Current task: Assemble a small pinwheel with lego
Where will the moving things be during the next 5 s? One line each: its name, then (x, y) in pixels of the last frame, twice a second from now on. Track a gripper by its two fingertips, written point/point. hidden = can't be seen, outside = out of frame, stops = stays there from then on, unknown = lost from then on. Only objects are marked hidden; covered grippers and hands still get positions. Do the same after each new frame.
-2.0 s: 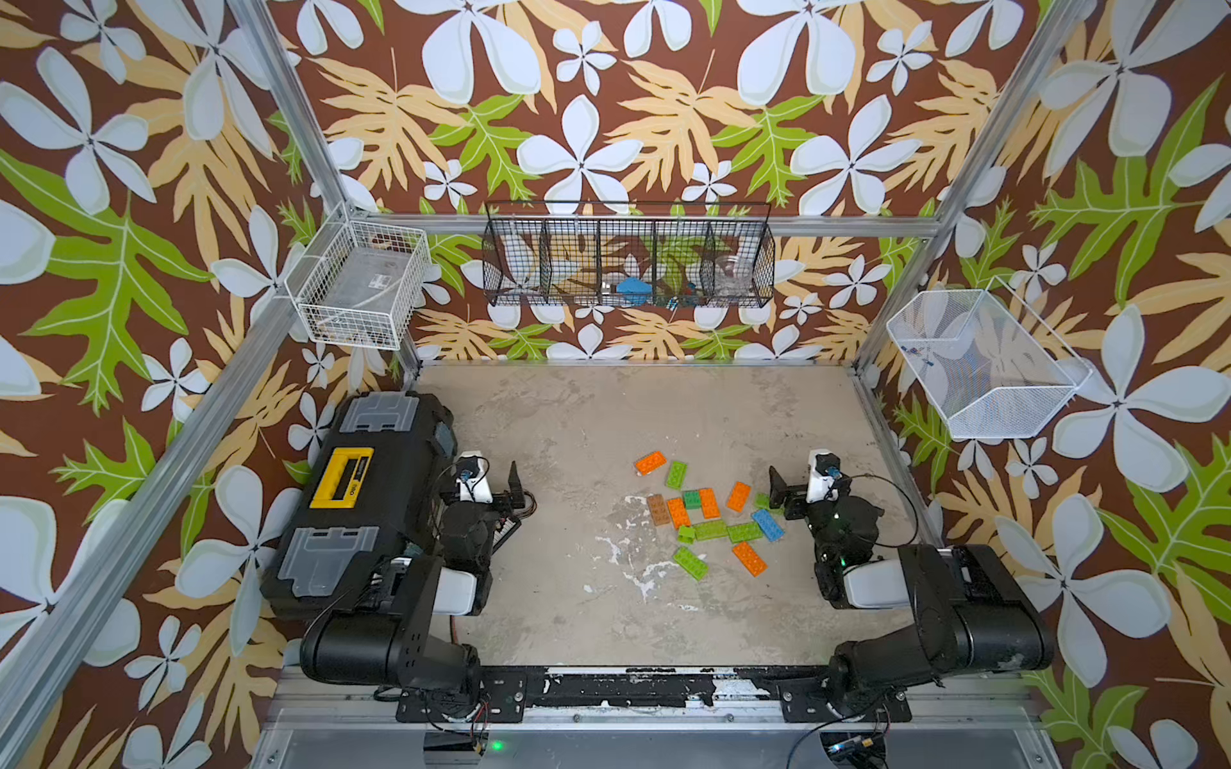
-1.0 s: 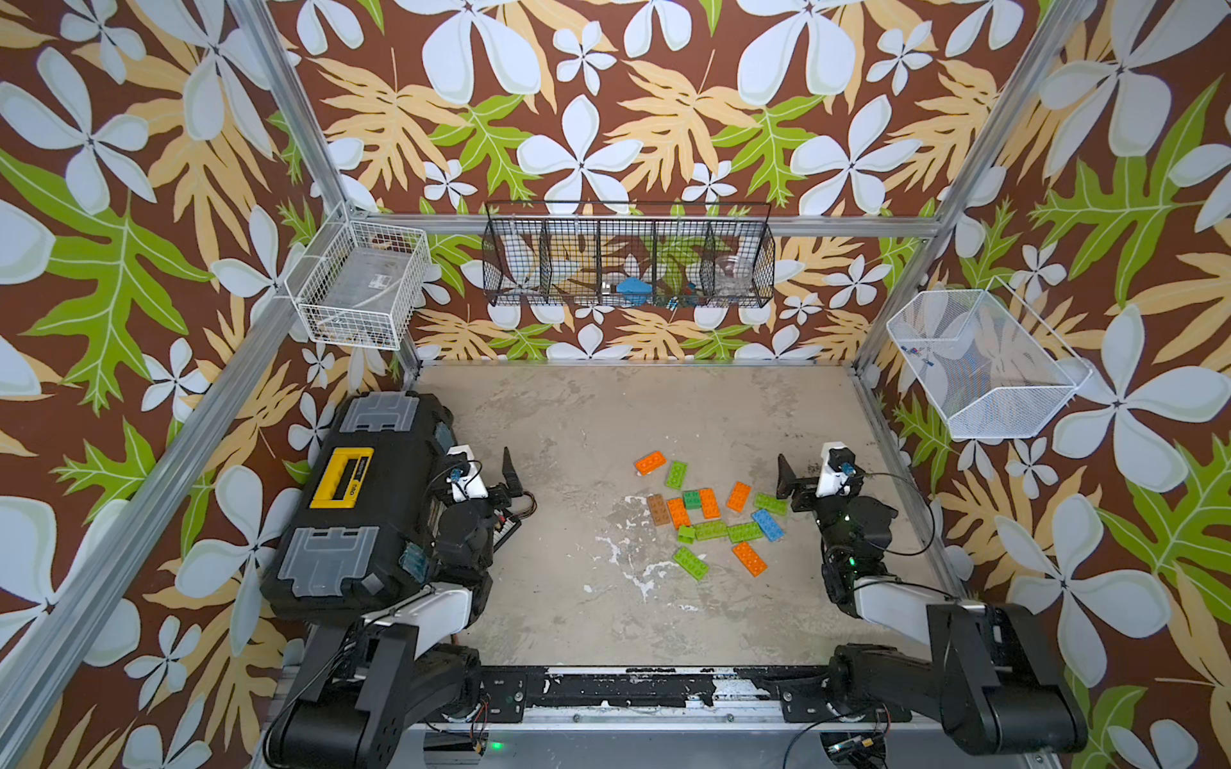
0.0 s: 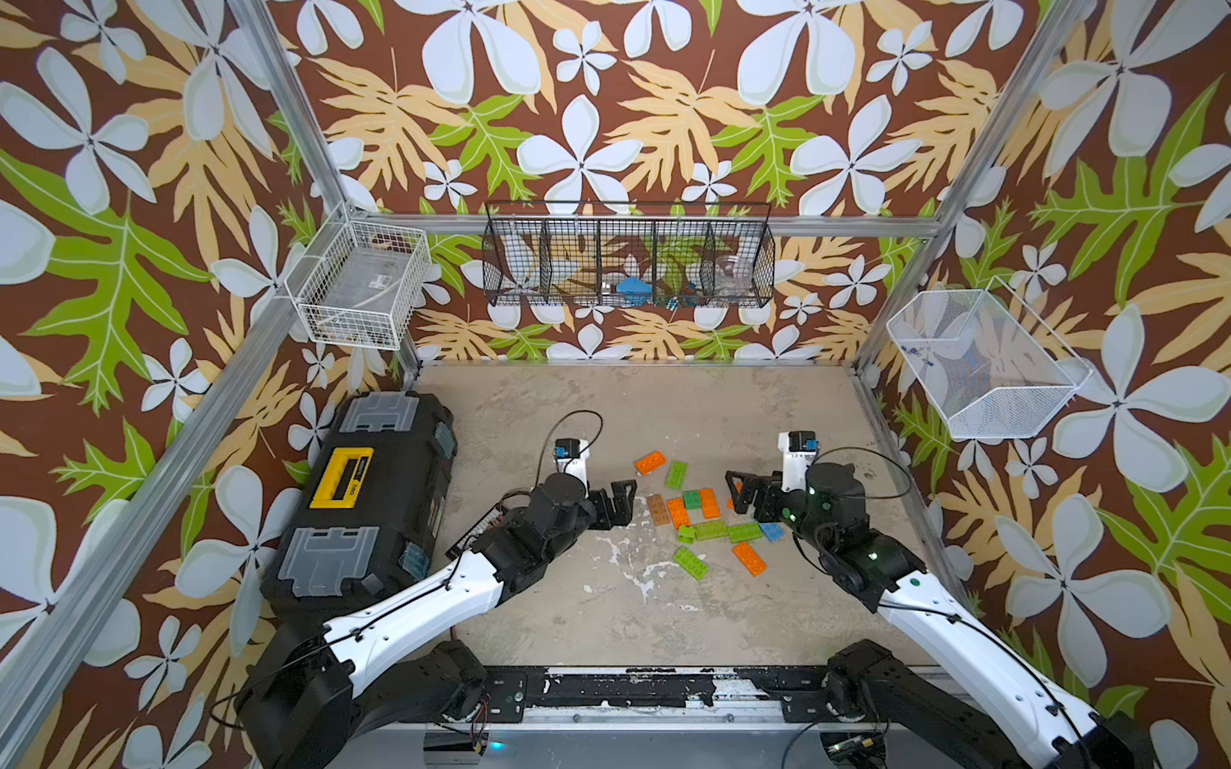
lime green lego brick: (690, 561) (690, 561) hidden hidden hidden hidden hidden (664, 577) stops
robot's left gripper: (588, 483)/(633, 482) (572, 493)/(618, 488) (566, 501)/(612, 494) (565, 504)/(610, 496) (565, 505)/(611, 497) (561, 504)/(606, 496) (546, 506)/(592, 494) (541, 507)/(587, 494) (604, 523)/(650, 521) (625, 528)/(670, 529) (626, 528)/(671, 530)
robot's right gripper: (728, 473)/(771, 474) (687, 540)/(723, 524) (681, 571)/(707, 554) (681, 573)/(703, 557) (679, 570)/(693, 559) (680, 573)/(692, 565) (659, 576)/(673, 569) (649, 567)/(674, 557) (720, 546)/(747, 543) (730, 554)/(758, 551) (735, 556)/(749, 554)

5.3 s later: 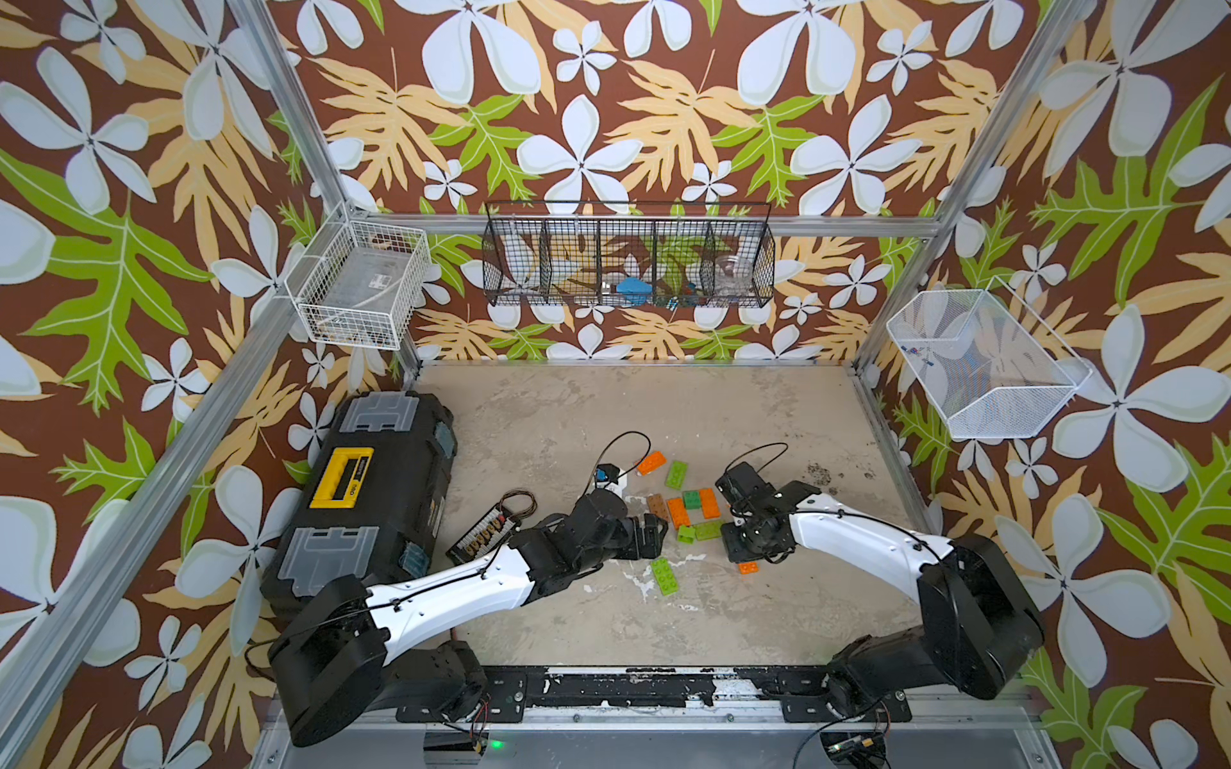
orange lego brick: (744, 558) (714, 551) (684, 545) (654, 538) stops
robot's left gripper: (620, 524)/(665, 525) (551, 507)/(592, 492) (546, 516)/(587, 500) (544, 519)/(586, 503) (546, 521)/(587, 505) (546, 521)/(587, 505) (543, 522)/(584, 506) (560, 526)/(602, 514) (598, 511)/(635, 502) (585, 513)/(620, 499) (583, 519)/(617, 504)
robot's right gripper: (733, 552)/(747, 549) (656, 529)/(669, 524) (637, 534)/(650, 530) (644, 534)/(656, 530) (644, 540)/(656, 536) (640, 543)/(653, 538) (634, 544)/(656, 536) (654, 515)/(681, 508) (666, 497)/(677, 494) (655, 502)/(662, 499) (650, 510)/(659, 506)

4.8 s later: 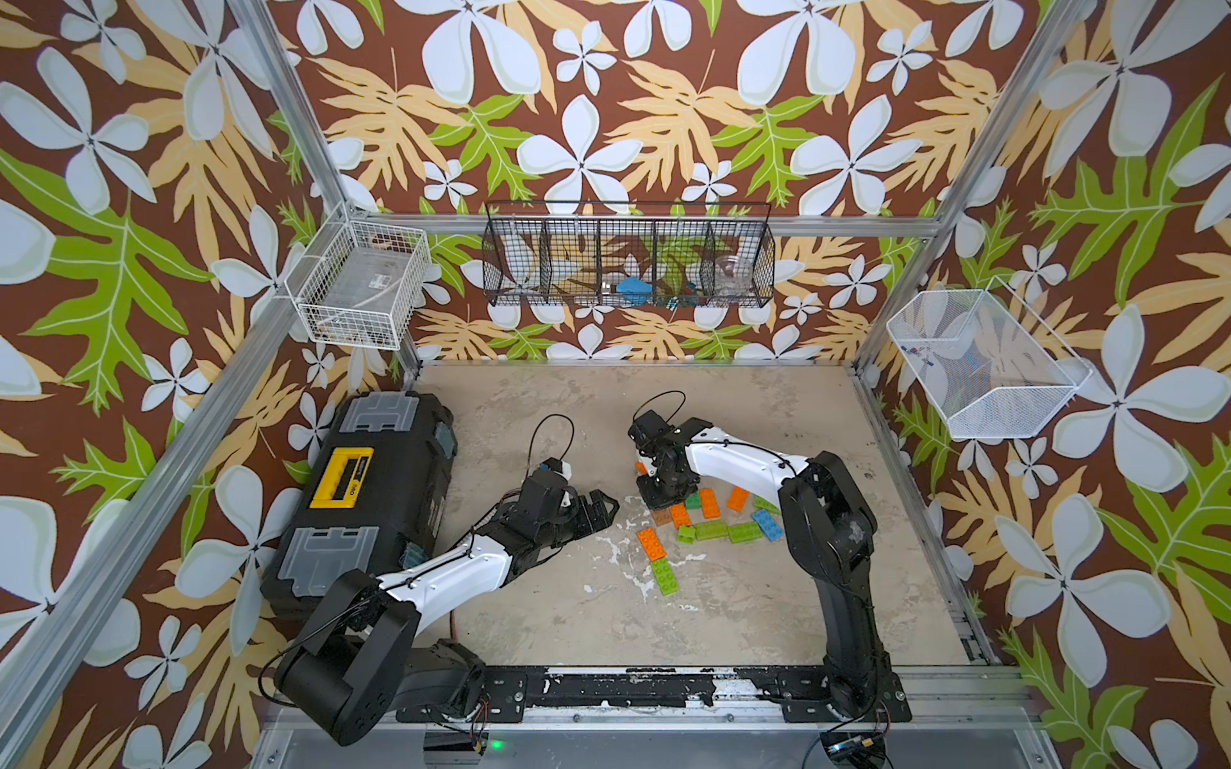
robot's left gripper: (583, 520)/(617, 505) (583, 519)/(617, 504) (583, 518)/(616, 504) (582, 519)/(615, 505) (582, 524)/(617, 511) (583, 549)/(620, 537) stops
robot's right gripper: (653, 506)/(661, 504) (653, 500)/(663, 496) (645, 514)/(654, 510) (649, 515)/(655, 513) (662, 517)/(666, 515) (665, 539)/(670, 537) (658, 553)/(663, 551) stops

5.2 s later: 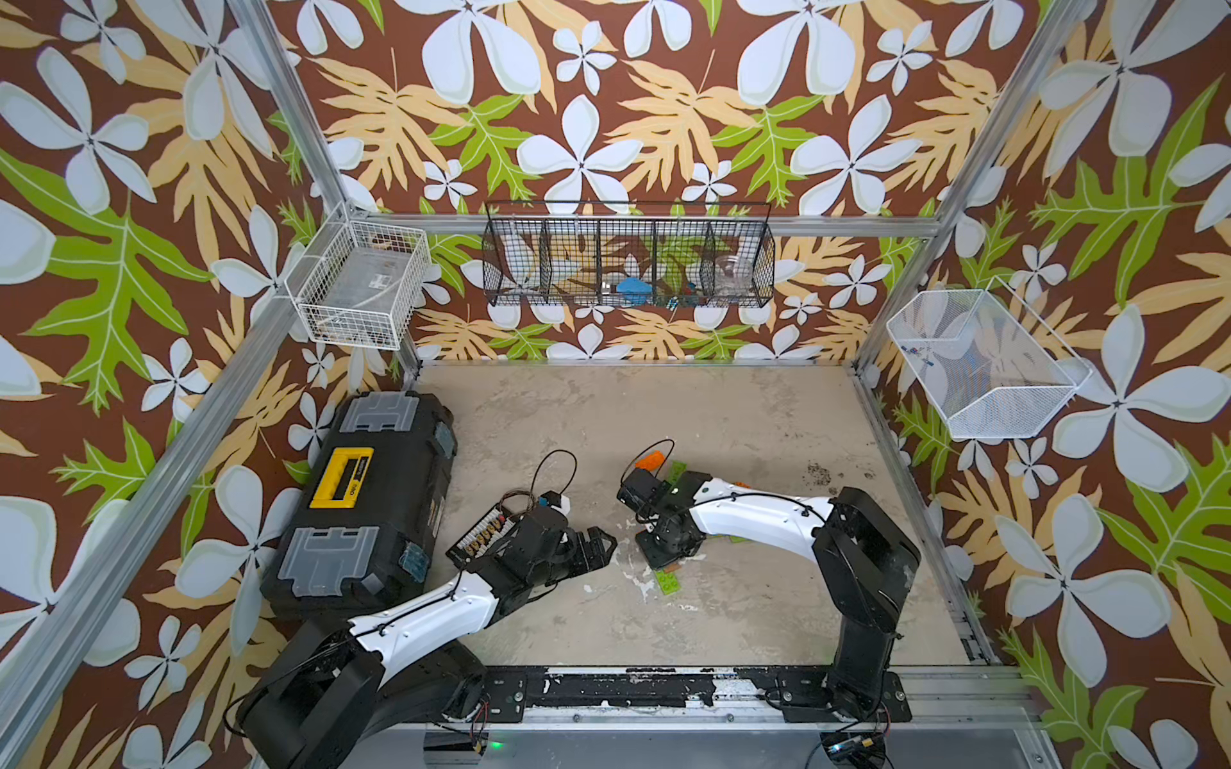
robot's left gripper: (580, 556)/(615, 543) (579, 554)/(615, 541) (604, 531)/(643, 526) (624, 534)/(663, 534) (620, 539)/(660, 538) (618, 540)/(657, 539) (617, 541)/(657, 539) (611, 532)/(650, 527) (622, 532)/(663, 533) (630, 536)/(672, 540) (628, 537)/(670, 540)
robot's right gripper: (661, 561)/(666, 558) (653, 554)/(664, 549) (699, 531)/(710, 529) (699, 532)/(707, 530) (696, 535)/(704, 533) (697, 535)/(704, 533) (702, 532)/(706, 531) (700, 506)/(706, 504) (710, 532)/(717, 530) stops

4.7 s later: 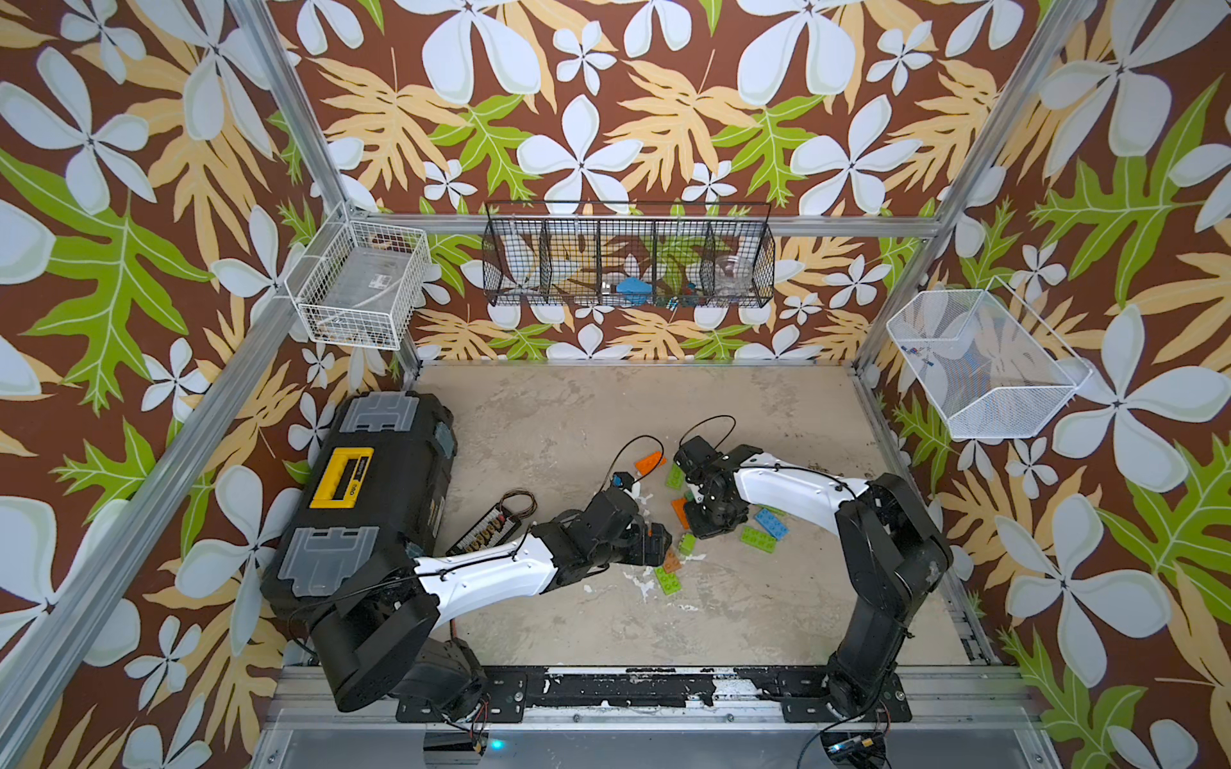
robot's left gripper: (629, 536)/(671, 540) (628, 537)/(670, 540) (628, 537)/(670, 540) (607, 527)/(647, 524) (563, 537)/(597, 520) (566, 538)/(598, 521) (568, 535)/(600, 519) (593, 533)/(627, 535) (568, 525)/(606, 524) stops
robot's right gripper: (703, 533)/(710, 531) (705, 534)/(710, 532) (708, 535)/(712, 534) (702, 511)/(707, 510) (651, 520)/(656, 517) (651, 534)/(655, 532) stops

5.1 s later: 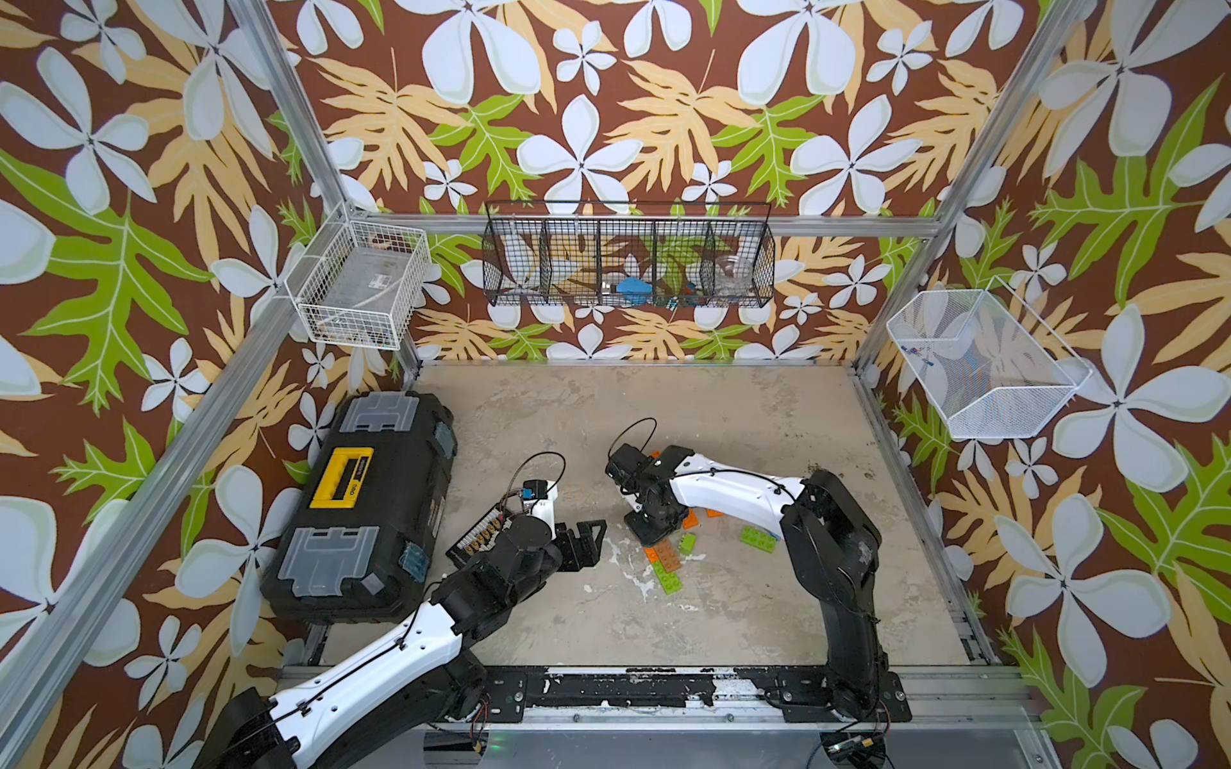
orange lego brick: (683, 513) (683, 513) (683, 513) (683, 513) (683, 513) hidden hidden hidden hidden hidden (640, 517)
robot's left gripper: (566, 527)/(604, 524) (567, 527)/(606, 525) (589, 522)/(628, 521) (620, 521)/(659, 526) (616, 526)/(656, 530) (616, 527)/(654, 531) (615, 528)/(653, 531) (614, 528)/(652, 531) (614, 528)/(652, 531) (603, 521)/(640, 520) (565, 537)/(598, 527)
robot's right gripper: (650, 540)/(655, 536) (641, 527)/(651, 522) (688, 516)/(697, 513) (690, 516)/(698, 513) (692, 518)/(699, 516) (694, 522)/(700, 520) (695, 522)/(699, 521) (692, 521)/(698, 519) (694, 519)/(698, 518) (688, 504)/(692, 502) (645, 524)/(649, 522)

